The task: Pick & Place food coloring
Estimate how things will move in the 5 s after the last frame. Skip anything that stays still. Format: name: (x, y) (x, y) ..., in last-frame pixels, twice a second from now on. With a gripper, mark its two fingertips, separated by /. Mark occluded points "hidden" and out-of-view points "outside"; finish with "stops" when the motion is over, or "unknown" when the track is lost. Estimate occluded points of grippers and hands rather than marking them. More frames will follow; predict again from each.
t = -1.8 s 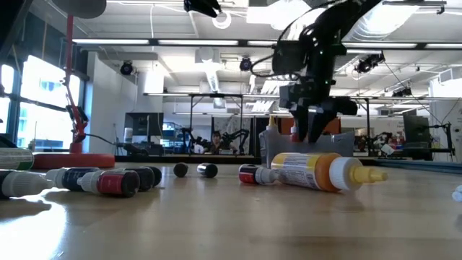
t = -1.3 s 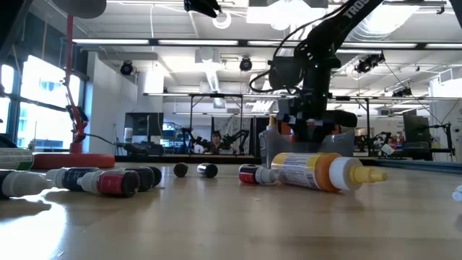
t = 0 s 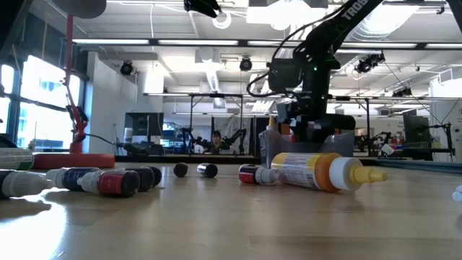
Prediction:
red food coloring bottle: hidden hidden hidden hidden hidden (297, 115) (294, 112) (301, 126) (301, 142) stops
robot's right gripper: (311, 160)/(302, 158) (310, 160)/(301, 158) (309, 165)/(301, 162) (312, 163)/(306, 161) (309, 139)/(303, 138) (279, 98)/(277, 100) (287, 94)/(289, 95) (292, 110)/(297, 111) (292, 126)/(297, 126) (291, 125)/(298, 124) (287, 94)/(292, 95)

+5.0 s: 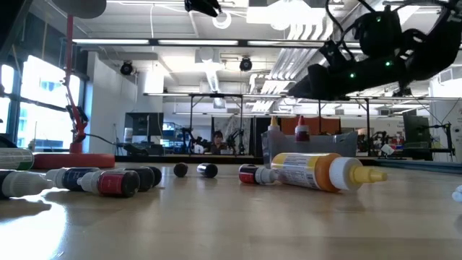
red food coloring bottle: (302, 144) (302, 144) (302, 144) (302, 144) (302, 144) (299, 144) (294, 144) stops
robot's left gripper: (217, 16)/(219, 8) (220, 28)/(221, 18) (243, 89)/(243, 81) (260, 103)/(263, 101) (265, 99)/(268, 95) (257, 108)/(263, 109) (253, 112)/(259, 114) (242, 116)/(248, 121) stops
robot's right gripper: (287, 94)/(292, 95) (299, 114)/(301, 113) (299, 105)/(299, 105) (300, 113)/(300, 113) (311, 129)/(311, 129) (305, 141)/(305, 141) (286, 144)/(286, 144) (277, 131)/(277, 131) (274, 130)/(274, 130) (273, 131)/(273, 131) (265, 125)/(265, 125)

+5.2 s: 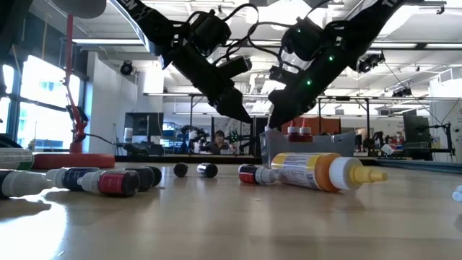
green food coloring bottle: (10, 159) (10, 159) (10, 159) (10, 159) (10, 159) (11, 159) (16, 159) (28, 159) (47, 155) (115, 120) (180, 95)
robot's left gripper: (245, 115)/(250, 121) (244, 117)/(249, 122) (236, 118)/(241, 124) (169, 74)/(175, 75) (80, 72)/(92, 63) outside outside outside outside (93, 133)/(99, 131) (182, 89)/(186, 81)
robot's right gripper: (268, 126)/(268, 126) (267, 131)/(267, 131) (266, 124)/(266, 124) (260, 80)/(260, 80) (261, 69)/(261, 69) (260, 66)/(260, 66) (261, 63)/(261, 63) (260, 64)/(260, 64) (260, 64)/(260, 64) (247, 57)/(247, 57) (235, 77)/(234, 74)

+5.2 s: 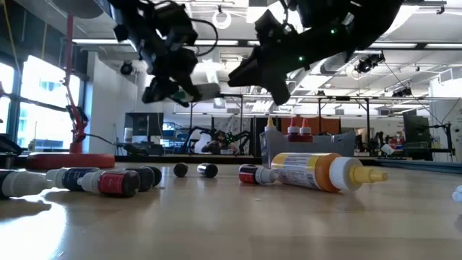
green food coloring bottle: (197, 93) (220, 95) (215, 102) (217, 109) (220, 113) (224, 106) (225, 102) (225, 101) (226, 100) (229, 97) (230, 95)
robot's left gripper: (190, 104)/(195, 96) (216, 100)/(221, 88) (207, 107)/(213, 96) (208, 121)/(213, 112) (211, 129)/(210, 128) (209, 115)/(207, 121) (214, 110)/(213, 116) (214, 110)/(213, 116) (214, 110)/(213, 116) (221, 103)/(221, 109) (222, 102)/(221, 109)
robot's right gripper: (228, 80)/(229, 74) (232, 90)/(232, 81) (263, 78)/(264, 68) (269, 78)/(271, 68) (244, 78)/(248, 71) (236, 80)/(239, 81) (244, 88)/(247, 82) (240, 85)/(241, 80) (236, 82)/(240, 77) (237, 86)/(240, 82) (239, 88)/(241, 85)

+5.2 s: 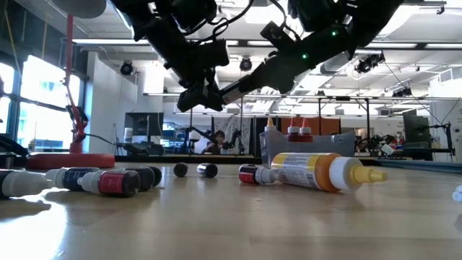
green food coloring bottle: (231, 94) (237, 87) (243, 79) (247, 51) (246, 11) hidden hidden hidden hidden hidden hidden
robot's left gripper: (222, 102)/(221, 109) (215, 98)/(214, 109) (187, 66)/(189, 81) (195, 49)/(199, 40) (200, 92)/(202, 79) (217, 44)/(220, 32) outside outside outside outside outside
robot's right gripper: (239, 88)/(241, 85) (243, 94)/(246, 91) (244, 87)/(248, 84) (250, 43)/(256, 41) outside outside outside outside outside outside outside

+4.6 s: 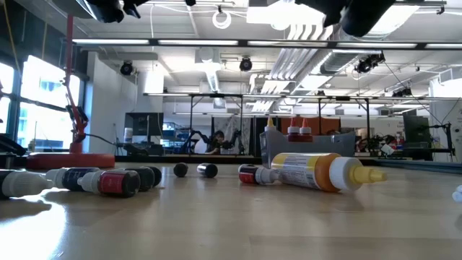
green food coloring bottle: hidden hidden hidden hidden (240, 1) (240, 1) (240, 1) (245, 26) (266, 71) (284, 108) (285, 122)
robot's left gripper: outside outside outside outside outside outside outside outside (273, 65)/(277, 63) (293, 92)/(298, 92) (292, 99)/(297, 100)
robot's right gripper: outside outside outside outside outside outside outside outside outside (344, 14)/(357, 13) (346, 16)/(359, 16)

